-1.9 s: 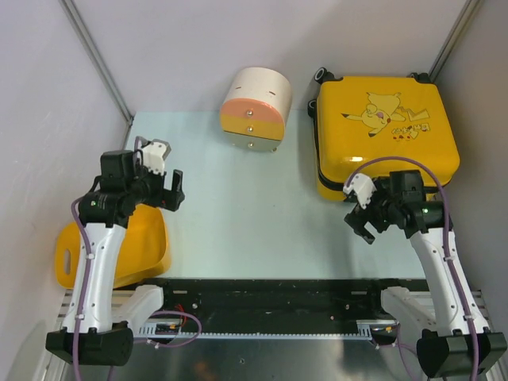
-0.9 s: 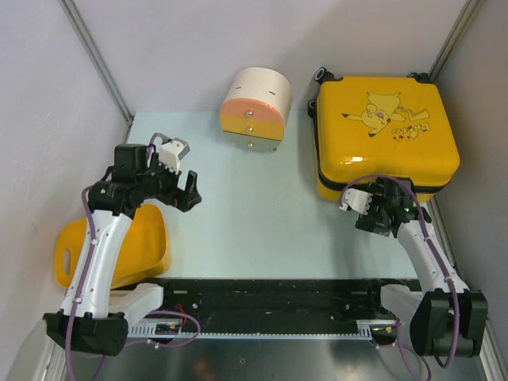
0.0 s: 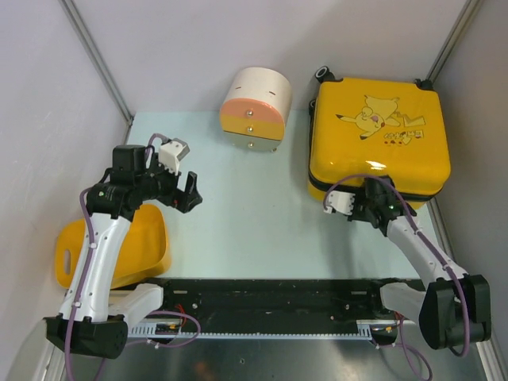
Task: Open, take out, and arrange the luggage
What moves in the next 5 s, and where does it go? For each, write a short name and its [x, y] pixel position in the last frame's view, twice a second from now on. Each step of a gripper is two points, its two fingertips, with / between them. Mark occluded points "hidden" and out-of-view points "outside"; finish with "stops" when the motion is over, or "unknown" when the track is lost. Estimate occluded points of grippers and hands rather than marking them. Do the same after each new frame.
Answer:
yellow Pikachu suitcase: [377, 141] [355, 155] [348, 164] [347, 165] [347, 166] [344, 168] [330, 174] [305, 180] [297, 182] stops
rounded pastel mini drawer cabinet: [256, 109] [256, 109] [256, 109] [256, 109] [256, 109] [256, 109] [256, 109] [248, 105] [245, 104] stops
robot's left gripper: [178, 185]/[201, 198] [181, 184]/[204, 194] [187, 176]/[210, 184] [225, 141]/[240, 145] [233, 165]/[249, 172] [235, 188]/[249, 199] [251, 180]/[265, 188] [213, 167]/[230, 171] [208, 163]/[226, 168] [207, 164]/[225, 170] [213, 170]/[230, 176]
robot's right gripper: [362, 210]/[363, 207] [308, 219]/[310, 216] [293, 239]/[300, 216] [338, 156]/[359, 144] [417, 95]/[437, 100] [405, 114]/[419, 118] [394, 151]/[407, 148] [362, 171]/[376, 163] [397, 207]/[412, 199] [373, 221]/[380, 215] [376, 190]/[384, 186]

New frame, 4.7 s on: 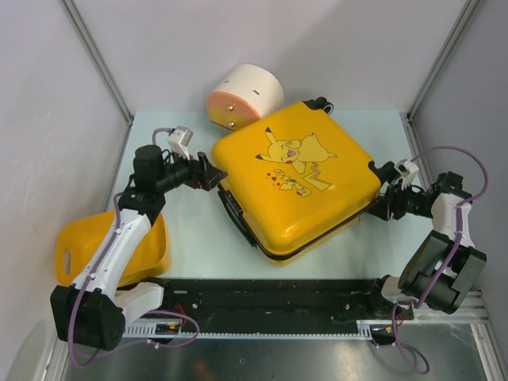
robot's left gripper: [208, 166]/[226, 172] [214, 171]/[231, 177] [216, 172]/[233, 179] [216, 172]/[234, 179] [216, 172]/[233, 179] [217, 174]/[234, 181] [216, 174]/[234, 181] [215, 182]/[231, 193] [232, 219]/[230, 246] [244, 227]/[235, 249] [245, 227]/[243, 232]
robot's right gripper: [366, 208]/[372, 204] [387, 204]/[397, 197] [373, 217]/[380, 208] [371, 207]/[378, 198] [364, 207]/[371, 199] [364, 207]/[369, 200] [363, 207]/[366, 202] [368, 206]/[368, 206] [371, 201]/[371, 201] [372, 201]/[372, 201] [375, 198]/[375, 198]

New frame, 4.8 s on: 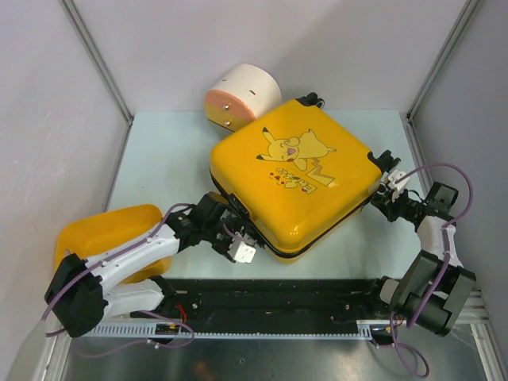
yellow Pikachu suitcase: [295, 179] [295, 179] [295, 178] [294, 177] [294, 177] [294, 177] [298, 178] [320, 185] [326, 181] stops
robot's left gripper: [246, 227]/[238, 245] [242, 228]/[242, 228] [242, 228]/[242, 228] [243, 228]/[243, 228] [227, 201]/[223, 227] [211, 183]/[227, 202] [214, 190]/[233, 195] [249, 182]/[262, 188] [259, 155]/[273, 160] [232, 155]/[246, 159] [244, 122]/[259, 121]
robot's right gripper: [372, 200]/[372, 200] [379, 191]/[379, 191] [375, 173]/[375, 173] [363, 161]/[364, 159] [397, 160]/[415, 148] [394, 113]/[416, 104] [358, 140]/[369, 133] [387, 181]/[391, 175] [394, 196]/[398, 190] [394, 200]/[399, 194] [395, 199]/[400, 194]

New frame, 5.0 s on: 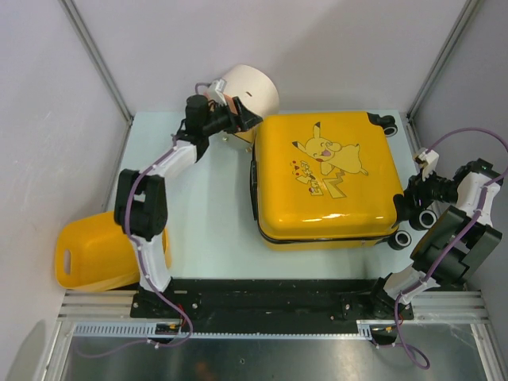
yellow Pikachu suitcase: [326, 180] [319, 181] [311, 183] [279, 186] stops
robot's left gripper: [248, 120]/[262, 119] [264, 121]/[277, 123] [231, 153]/[245, 158] [195, 168]/[211, 167] [197, 168]/[213, 167] [197, 167]/[213, 167] [196, 168]/[212, 167] [208, 162]/[224, 173] [307, 216]/[300, 249] [350, 244]/[336, 273] [346, 245]/[337, 269]
robot's right gripper: [395, 199]/[400, 194] [393, 202]/[398, 195] [380, 209]/[383, 201] [340, 233]/[340, 220] [338, 249]/[339, 228] [330, 254]/[330, 241] [339, 239]/[339, 239] [346, 217]/[346, 217] [345, 207]/[345, 207] stops

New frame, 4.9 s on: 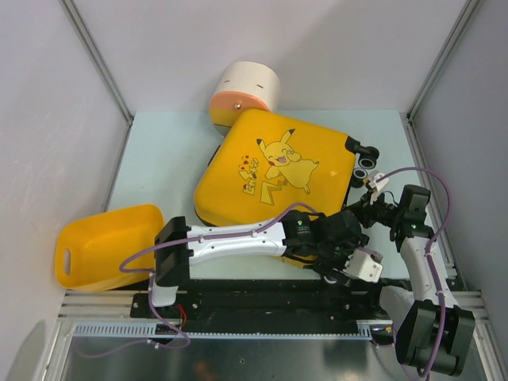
yellow Pikachu suitcase: [275, 187] [271, 187] [265, 186] [262, 185] [258, 184] [254, 185] [251, 187] stops
robot's left gripper: [347, 244]/[337, 269] [338, 248]/[329, 271] [313, 258]/[300, 280] [299, 262]/[284, 283] [299, 263]/[284, 283] [298, 263]/[283, 283] [296, 274]/[280, 292] [294, 275]/[277, 295] [280, 201]/[280, 237] [191, 125]/[213, 130] [240, 135]/[251, 142]
robot's right gripper: [346, 207]/[346, 207] [344, 210]/[344, 210] [346, 206]/[346, 206] [355, 195]/[355, 195] [353, 180]/[353, 180] [346, 171]/[346, 171] [333, 162]/[333, 162] [331, 156]/[340, 142] [367, 132]/[386, 121] [338, 162]/[349, 157] [355, 192]/[360, 187]

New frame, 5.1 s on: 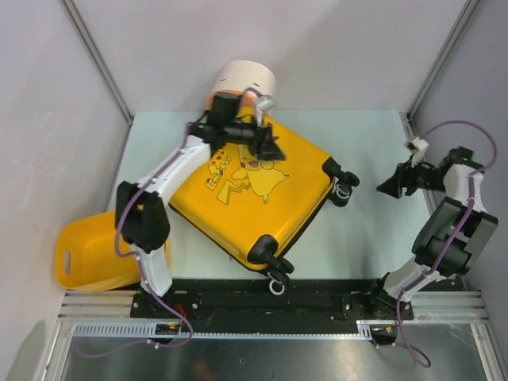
yellow Pikachu suitcase: [248, 187] [248, 187] [249, 187] [272, 185] [284, 185] [281, 186] [272, 188] stops
robot's left gripper: [277, 149]/[283, 157] [282, 141]/[292, 152] [222, 128]/[236, 131] [251, 124]/[263, 131] [275, 119]/[288, 133] [197, 160]/[214, 165] [200, 176]/[217, 174] [218, 156]/[233, 157] [216, 158]/[231, 162] stops
robot's right gripper: [376, 188]/[384, 182] [376, 178]/[388, 170] [370, 163]/[385, 154] [377, 173]/[390, 164] [372, 192]/[383, 182] [359, 193]/[368, 179] [336, 240]/[336, 218] [336, 248]/[342, 227] [355, 232]/[361, 213] [340, 255]/[343, 233] [337, 250]/[339, 241]

